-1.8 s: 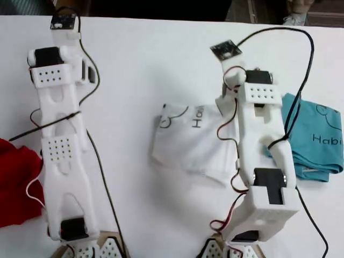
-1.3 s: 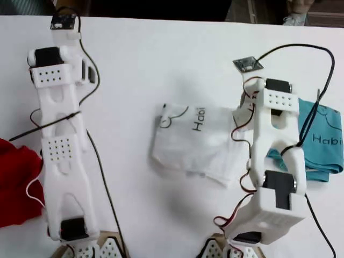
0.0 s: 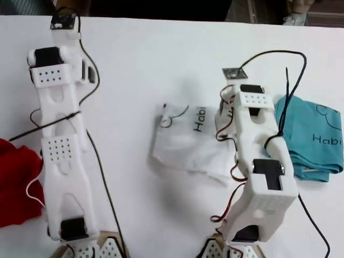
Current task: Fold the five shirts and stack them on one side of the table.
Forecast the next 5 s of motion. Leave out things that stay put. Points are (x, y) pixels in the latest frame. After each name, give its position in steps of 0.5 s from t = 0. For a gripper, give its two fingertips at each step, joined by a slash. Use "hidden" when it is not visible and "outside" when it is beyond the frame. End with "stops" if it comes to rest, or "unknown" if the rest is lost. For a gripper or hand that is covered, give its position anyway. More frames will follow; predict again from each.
white printed shirt: (198, 141) (200, 134) (201, 131) (200, 135) (199, 136) (196, 137) (193, 139) stops
left gripper: (78, 104)/(72, 104) (78, 104)/(72, 104) (78, 104)/(72, 104) (91, 105)/(85, 104) (118, 110)/(111, 109) (138, 123)/(132, 121) (158, 136)/(153, 133) (161, 145)/(156, 140) (160, 152)/(154, 147) (161, 150)/(155, 145) (158, 151)/(152, 145)
right gripper: (227, 135)/(234, 134) (231, 125)/(238, 124) (231, 121)/(238, 119) (230, 122)/(237, 120) (236, 116)/(243, 115) (240, 117)/(247, 116) (244, 119)/(251, 117) (245, 119)/(252, 118) (245, 119)/(252, 118) (245, 119)/(252, 118) (235, 120)/(242, 118)

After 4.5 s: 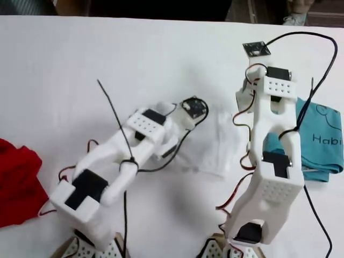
white printed shirt: (192, 139) (192, 139) (192, 139) (194, 139) (202, 137) (204, 137) (204, 137) (204, 137) (203, 137) (210, 138) (218, 139)
left gripper: (161, 150)/(155, 145) (158, 151)/(152, 145) (155, 152)/(150, 147) (154, 153)/(149, 148) (150, 149)/(145, 144) (121, 135)/(114, 132) (90, 132)/(84, 131) (82, 134)/(76, 133) stops
right gripper: (245, 119)/(252, 118) (235, 120)/(242, 118) (227, 121)/(234, 119) (227, 124)/(234, 122) (243, 126)/(250, 124) (235, 118)/(244, 114) (218, 117)/(229, 104) (217, 126)/(224, 108) (215, 124)/(220, 119) (224, 124)/(229, 119) (233, 125)/(238, 120)

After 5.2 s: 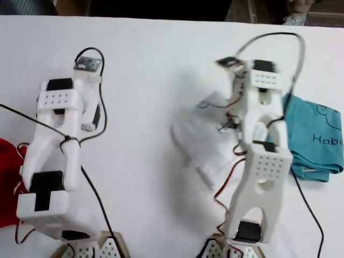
white printed shirt: (220, 140) (245, 126) (248, 122) (259, 116) (281, 116) (299, 124) (306, 131) (310, 131) (313, 132) stops
left gripper: (82, 137)/(75, 135) (84, 135)/(78, 134) (86, 134)/(80, 133) (87, 134)/(80, 133) (87, 134)/(80, 133) (87, 134)/(80, 133) (87, 135)/(80, 133) (87, 135)/(80, 133) (87, 135)/(80, 133) (91, 135)/(85, 133) (92, 135)/(86, 134)
right gripper: (236, 125)/(242, 120) (261, 114)/(266, 111) (249, 108)/(255, 105) (264, 97)/(270, 94) (298, 94)/(304, 93) (326, 105)/(333, 105) (336, 118)/(342, 118) (340, 118)/(343, 118) outside (340, 127)/(343, 124) outside

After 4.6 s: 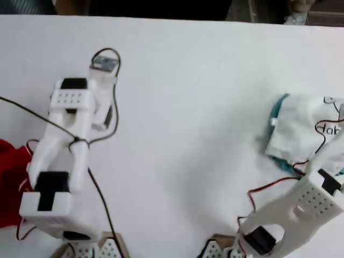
right gripper: (341, 126)/(343, 124) outside (339, 124)/(343, 121) (329, 127)/(335, 125) (334, 124)/(340, 122) (322, 131)/(329, 130) (316, 133)/(323, 132) (301, 143)/(308, 142) (282, 157)/(288, 155) (279, 165)/(285, 163) (281, 167)/(288, 166)

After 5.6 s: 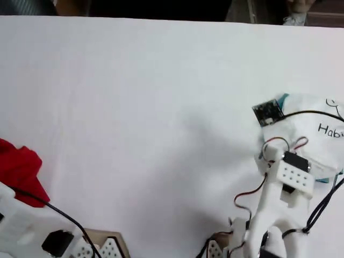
red shirt: (13, 183) (14, 183) (31, 169) (85, 145) (103, 139) (104, 140) (105, 142) (105, 144) (105, 146) (108, 147) (119, 146)
left gripper: outside outside (49, 127)/(43, 127) (109, 114)/(102, 110) (103, 131)/(91, 127) (76, 157)/(58, 155) (56, 172)/(36, 171) (48, 167)/(33, 167) (40, 163)/(30, 163) (28, 156)/(21, 158) (28, 150)/(20, 152)
right gripper: (265, 168)/(271, 166) (247, 170)/(254, 167) (240, 181)/(247, 178) (240, 181)/(247, 178) (239, 177)/(246, 174) (236, 171)/(244, 168) (223, 163)/(232, 159) (195, 152)/(202, 148) (166, 141)/(172, 137) (180, 135)/(185, 130) (214, 118)/(220, 113)

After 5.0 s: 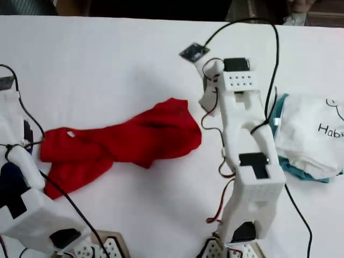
left gripper: (28, 150)/(20, 152) (9, 162)/(2, 165) outside outside outside outside outside outside outside outside outside
right gripper: (214, 118)/(220, 113) (168, 141)/(174, 135) (158, 158)/(162, 151) (183, 132)/(188, 126) (142, 163)/(146, 154) (135, 163)/(140, 155) (149, 144)/(154, 136) (163, 125)/(169, 119) (132, 154)/(136, 147) (141, 144)/(145, 137) (171, 116)/(177, 110)

